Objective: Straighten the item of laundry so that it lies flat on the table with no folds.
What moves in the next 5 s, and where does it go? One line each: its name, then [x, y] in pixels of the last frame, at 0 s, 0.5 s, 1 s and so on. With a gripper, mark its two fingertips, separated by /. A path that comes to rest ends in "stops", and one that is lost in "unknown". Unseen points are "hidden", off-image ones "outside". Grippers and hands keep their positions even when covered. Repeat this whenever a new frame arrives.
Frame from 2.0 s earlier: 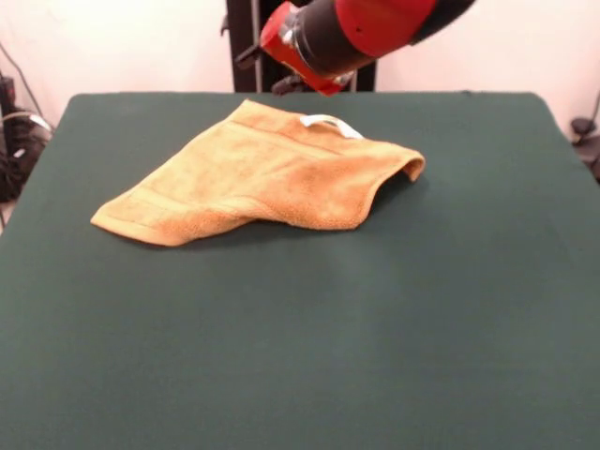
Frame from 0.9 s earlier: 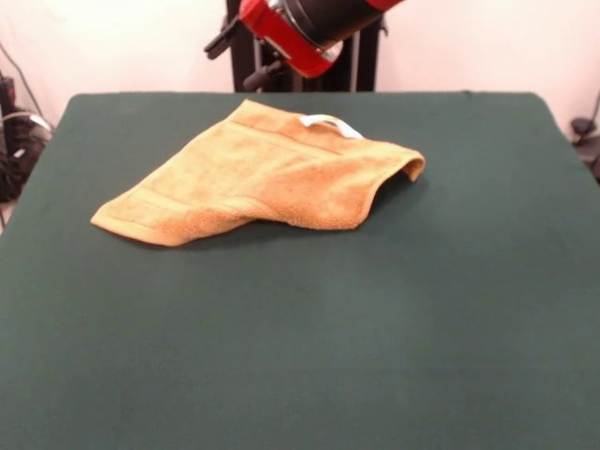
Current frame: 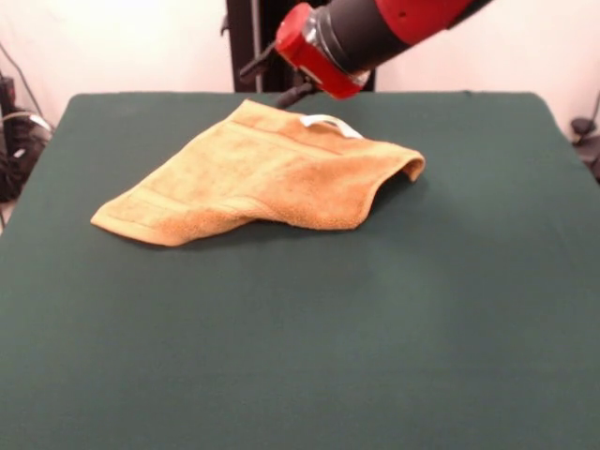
gripper: [279, 110]/[254, 92] [297, 128]/[274, 112] [330, 142]/[307, 128] [359, 154]/[338, 141] [371, 162]/[349, 148] [379, 177]/[357, 163] [401, 171]/[380, 157] [427, 153]/[405, 137] [434, 157]/[412, 140] [426, 171]/[404, 155] [400, 196]/[379, 182]

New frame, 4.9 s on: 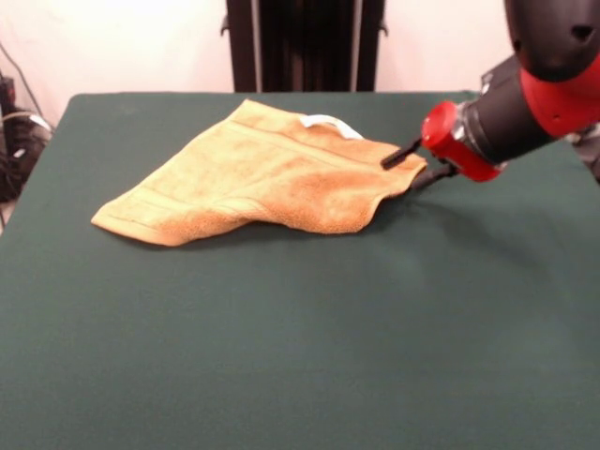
gripper: [411, 188]/[389, 173] [390, 197]/[370, 182] [376, 195]/[356, 180] [378, 195]/[358, 180] [379, 197]/[358, 182] [372, 204]/[350, 188] [357, 211]/[335, 195] [343, 218]/[322, 201] [335, 219]/[313, 201] [327, 214]/[305, 196] [315, 207]/[294, 188]

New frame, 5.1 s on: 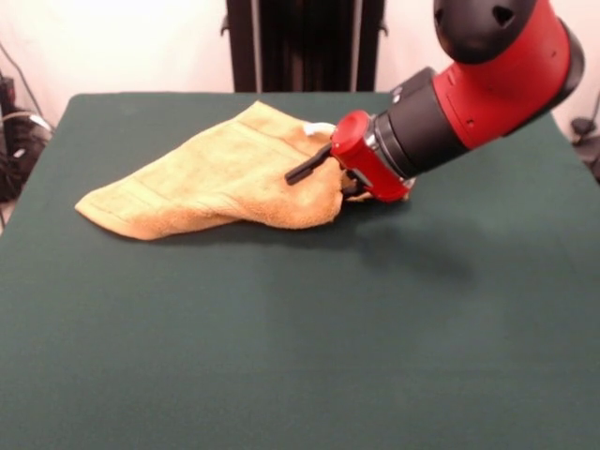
orange towel: [252, 175] [251, 175] [247, 175] [242, 180] [239, 183] [240, 187] [247, 201] stops
gripper: [315, 207]/[294, 188] [311, 205]/[290, 185] [297, 194]/[276, 172] [293, 176]/[271, 150] [285, 163]/[263, 135] [283, 158]/[261, 129] [274, 154]/[253, 125] [263, 146]/[242, 116] [259, 146]/[235, 113] [248, 147]/[223, 114] [262, 174]/[236, 142]

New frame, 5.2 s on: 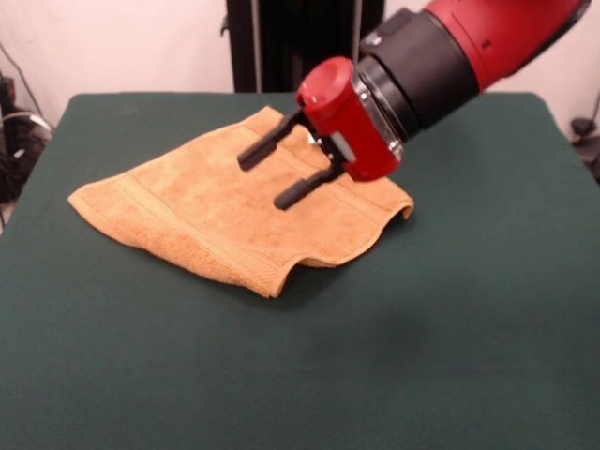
gripper: [274, 201]/[249, 172] [298, 253]/[273, 228] [303, 269]/[279, 246] [307, 281]/[283, 260] [308, 296]/[284, 276] [292, 297]/[267, 276] [274, 293]/[248, 272] [279, 295]/[253, 274] [288, 294]/[260, 273] [291, 295]/[263, 274] [288, 290]/[260, 270]

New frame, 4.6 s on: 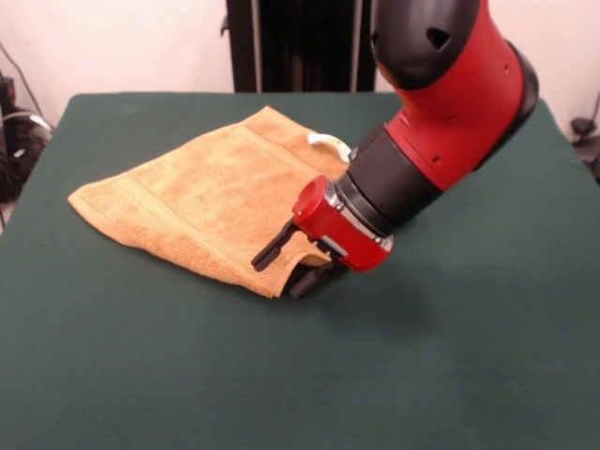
orange towel: [247, 201] [247, 201] [246, 199] [245, 196] [240, 190] [235, 189] [230, 189] [224, 188] [227, 192] [231, 200] [229, 203]
gripper: [291, 295]/[263, 275] [285, 286]/[258, 265] [273, 260]/[248, 237] [265, 243]/[242, 220] [246, 224]/[226, 199] [231, 213]/[214, 188] [216, 206]/[201, 181] [207, 191]/[194, 164] [197, 167]/[187, 133] [204, 167]/[194, 125] [198, 161]/[189, 118]

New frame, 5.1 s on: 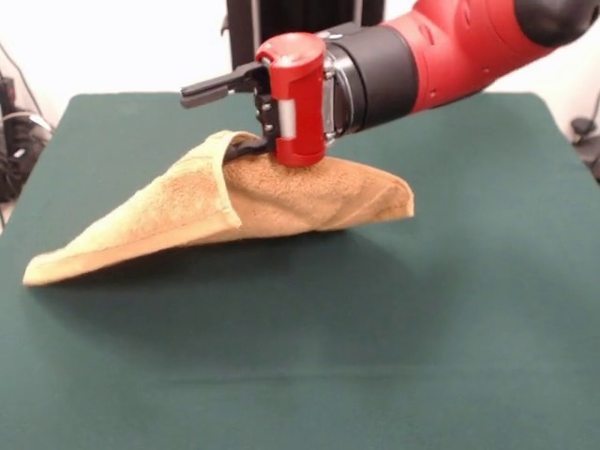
orange towel: [229, 203] [239, 246] [218, 288] [218, 295] [216, 301] [216, 304] [216, 305] [214, 303] [211, 298] [230, 327] [230, 327]
gripper: [196, 159]/[187, 114] [229, 175]/[213, 123] [225, 238]/[200, 198] [241, 268]/[212, 231] [277, 297]/[246, 263] [285, 307]/[253, 274] [289, 309]/[257, 276] [294, 302]/[260, 268] [286, 289]/[249, 252] [260, 279]/[220, 237] [290, 299]/[245, 254]

